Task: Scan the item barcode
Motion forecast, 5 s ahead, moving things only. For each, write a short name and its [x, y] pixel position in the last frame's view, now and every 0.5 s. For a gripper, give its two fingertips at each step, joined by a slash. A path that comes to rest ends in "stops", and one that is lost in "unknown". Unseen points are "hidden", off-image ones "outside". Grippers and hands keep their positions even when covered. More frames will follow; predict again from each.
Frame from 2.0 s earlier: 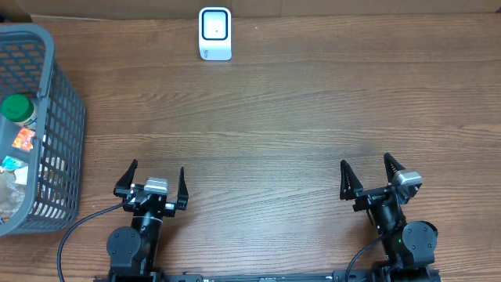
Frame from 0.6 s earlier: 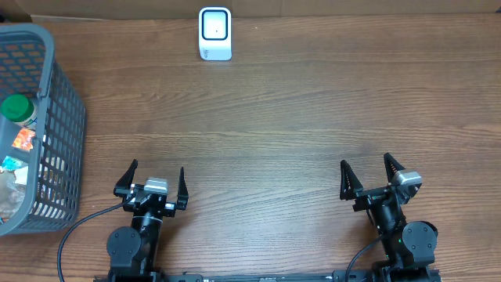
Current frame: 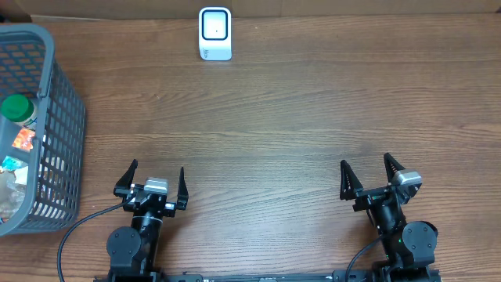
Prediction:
robot's left gripper: [137, 162]/[180, 169] [137, 162]/[180, 169] [138, 163]/[181, 170] [133, 141]/[179, 149] [148, 107]/[191, 113] [150, 90]/[190, 87] outside/[41, 19] outside outside/[6, 85] outside/[25, 87] outside/[36, 96]

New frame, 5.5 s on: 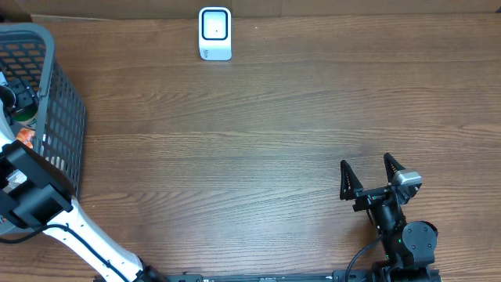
green-lidded jar: [23, 114] [23, 113] [14, 59] [32, 21] [160, 63] [257, 103] [277, 128] [285, 139] stops
robot's left gripper: [10, 110]/[35, 98] [14, 111]/[34, 99] outside/[4, 39] outside [168, 40]/[196, 36] [264, 100]/[286, 104] [281, 124]/[302, 129] [276, 127]/[302, 133] [266, 90]/[297, 94] [116, 51]/[153, 38] outside

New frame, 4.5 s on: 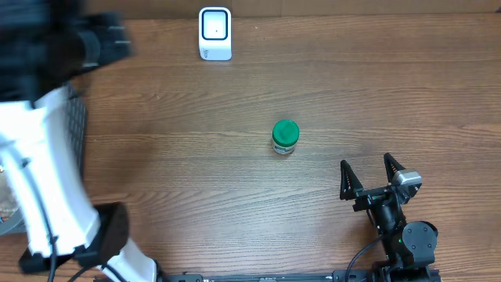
brown and cream snack pouch: [23, 190] [23, 190] [23, 190] [23, 190] [23, 190] [23, 190] [23, 190] [23, 190] [24, 159] [24, 119] [25, 80]
robot's left gripper: [100, 52]/[136, 37] outside outside outside [4, 179]/[27, 144] [17, 182]/[40, 152] [24, 190]/[46, 161] [27, 190]/[47, 163] [42, 180]/[42, 180] outside [23, 47]/[23, 47]

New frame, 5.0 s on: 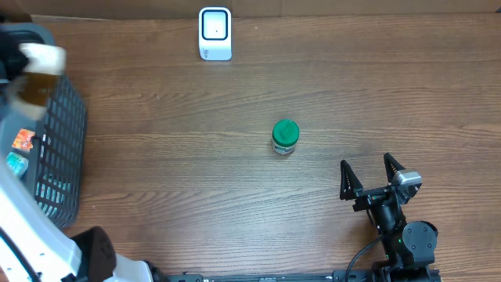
brown and cream snack pouch: [25, 80] [138, 107] [212, 126] [220, 125] stops
robot's left gripper: [23, 47]/[23, 47] [193, 95]/[193, 95] [229, 121]/[230, 122] [210, 100]/[248, 108] [89, 48]/[142, 33] outside [2, 135]/[20, 114] [21, 145]/[38, 126] [19, 145]/[39, 125] [20, 145]/[40, 125] [37, 147]/[44, 139]

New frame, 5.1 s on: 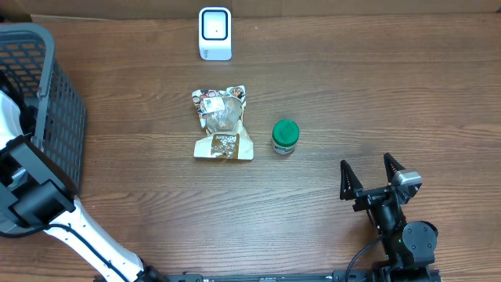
orange tissue pack: hidden hidden [11, 106] hidden hidden [260, 133] stops
robot's left gripper: [38, 145]/[41, 142] [41, 143]/[43, 142] [28, 75]/[30, 73] [198, 83]/[201, 83] [250, 119]/[267, 122] [235, 93]/[260, 95] [44, 72]/[72, 53] outside/[8, 118] outside/[16, 142] [13, 168]/[31, 155] [16, 170]/[30, 160]

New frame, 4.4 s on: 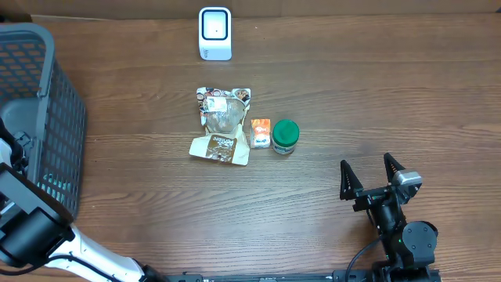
teal tissue pack: hidden hidden hidden hidden [32, 59] [112, 85] [141, 110] [170, 135] [176, 140] stops
robot's left gripper: [14, 169]/[33, 154] [16, 170]/[30, 159] [22, 164]/[23, 164] [12, 154]/[12, 154] [16, 68]/[16, 67] [147, 106]/[147, 105] [169, 134]/[169, 134] [171, 125]/[185, 112] [170, 82]/[195, 70] [76, 73]/[115, 48] outside

